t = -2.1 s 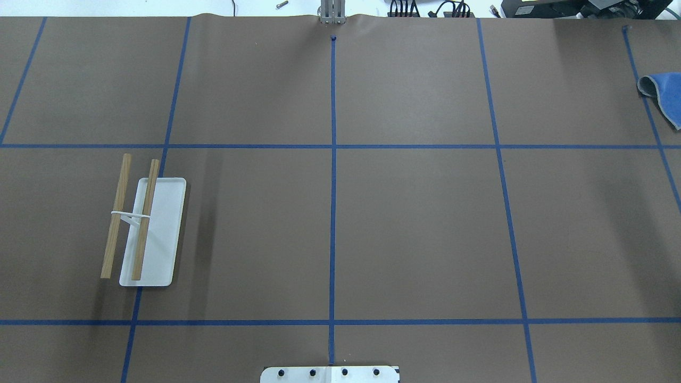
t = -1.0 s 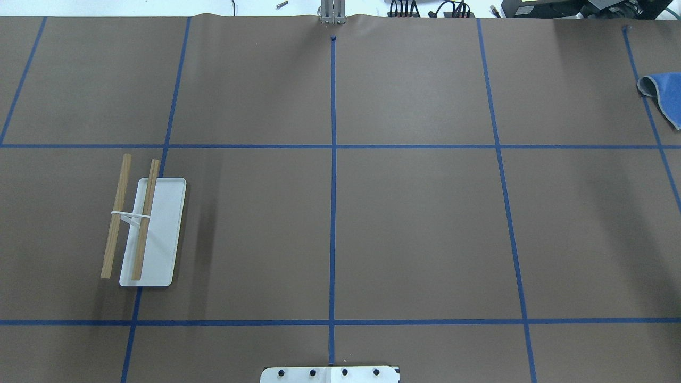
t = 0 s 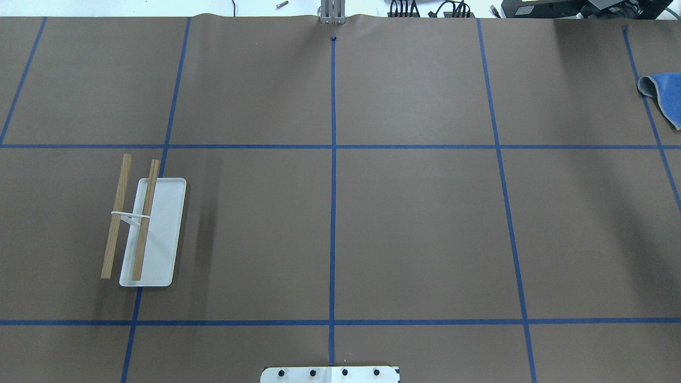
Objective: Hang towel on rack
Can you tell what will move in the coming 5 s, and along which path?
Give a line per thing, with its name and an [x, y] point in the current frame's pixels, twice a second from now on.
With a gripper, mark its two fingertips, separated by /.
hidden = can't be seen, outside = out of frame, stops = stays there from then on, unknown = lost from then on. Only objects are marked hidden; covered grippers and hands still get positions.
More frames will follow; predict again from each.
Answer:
blue towel: [667, 98] [667, 98] [667, 98] [667, 98] [667, 96] [668, 89] [669, 76] [657, 71] [627, 56] [550, 63] [491, 69]
robot's left gripper: outside outside outside outside outside outside outside outside outside outside [21, 40]/[51, 46]
robot's right gripper: outside [653, 95]/outside [643, 100]/[680, 85] [644, 102]/[679, 87] [653, 98]/[667, 92] [668, 85]/[669, 85] outside [676, 47]/[676, 47] [635, 27]/[636, 26] [561, 33]/[561, 33] [501, 42]/[502, 41]

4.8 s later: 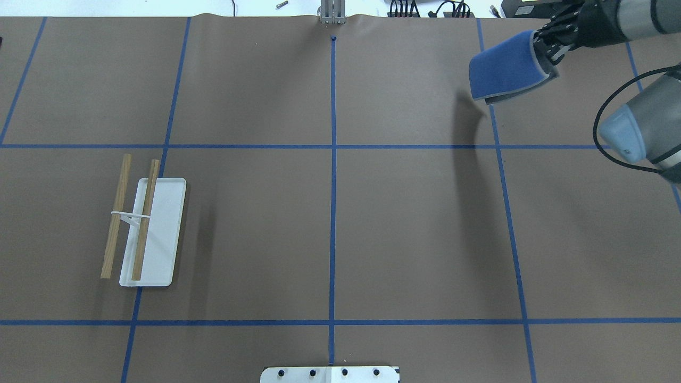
blue towel: [511, 68] [458, 81] [411, 111] [369, 150] [335, 171] [306, 178] [295, 175] [293, 175] [293, 174] [293, 174] [283, 166]
robot's left gripper: outside/[2, 44] [78, 54]/[106, 45] [150, 71]/[179, 45] [216, 101]/[245, 69] [245, 124]/[273, 93] [264, 134]/[290, 107] [279, 153]/[302, 131] [282, 154]/[301, 136] [292, 146]/[292, 146] stops
robot's right gripper: [522, 41]/[522, 40] [467, 50]/[467, 49] [416, 78]/[417, 78] [369, 115]/[370, 114] [330, 142]/[331, 141] [309, 150]/[310, 149] [301, 149]/[301, 149] [300, 149]/[300, 148] [300, 150]/[300, 149] [301, 151]/[301, 150] [299, 159]/[311, 138]

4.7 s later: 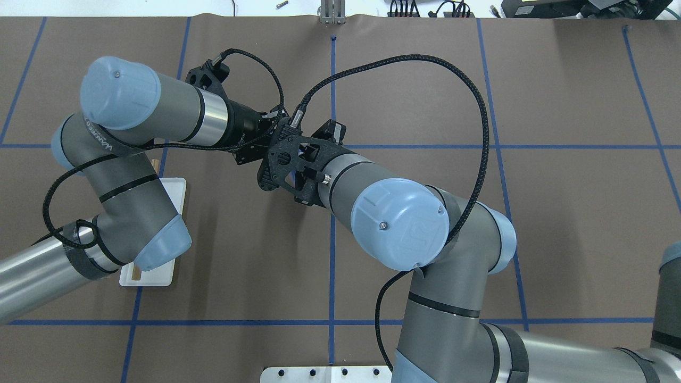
blue towel: [293, 173] [278, 162] [262, 150] [217, 146] [176, 148] [154, 164] [141, 181] stops
robot's left gripper: [292, 145]/[292, 145] [287, 139]/[287, 139] [265, 130]/[265, 130] [225, 126]/[225, 126] [166, 122]/[166, 122] [132, 152]/[132, 152] [106, 168]/[107, 168] [96, 170]/[97, 170] [80, 165]/[100, 172] [8, 135]/[38, 146] outside
robot's right gripper: [301, 151]/[302, 149] [299, 164]/[321, 129] [349, 127]/[382, 90] [415, 84]/[450, 56] [480, 61]/[514, 46] [511, 55]/[545, 40] [599, 59]/[634, 48] outside outside outside outside

